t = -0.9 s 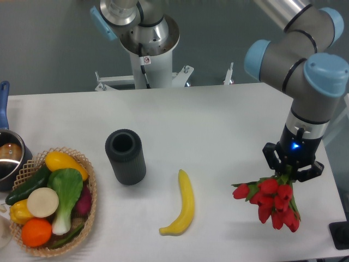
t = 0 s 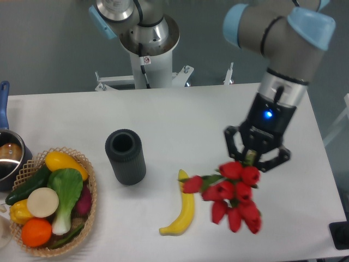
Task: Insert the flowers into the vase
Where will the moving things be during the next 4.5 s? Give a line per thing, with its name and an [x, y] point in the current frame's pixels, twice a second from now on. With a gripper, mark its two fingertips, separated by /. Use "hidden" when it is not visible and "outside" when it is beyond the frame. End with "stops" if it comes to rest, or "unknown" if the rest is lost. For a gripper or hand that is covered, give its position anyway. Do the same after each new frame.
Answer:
red tulip bouquet: [229, 192] [176, 151] [144, 115] [136, 106] [133, 114] [129, 126] [118, 132] [112, 129] [114, 125] [118, 118]
gripper: [242, 180]/[242, 180] [169, 144]/[169, 144] [143, 115]/[142, 113] [134, 114]/[133, 112] [134, 121]/[132, 119] [136, 139]/[134, 136] [120, 141]/[115, 134] [128, 151]/[107, 121] [146, 152]/[123, 124] [187, 134]/[158, 113]

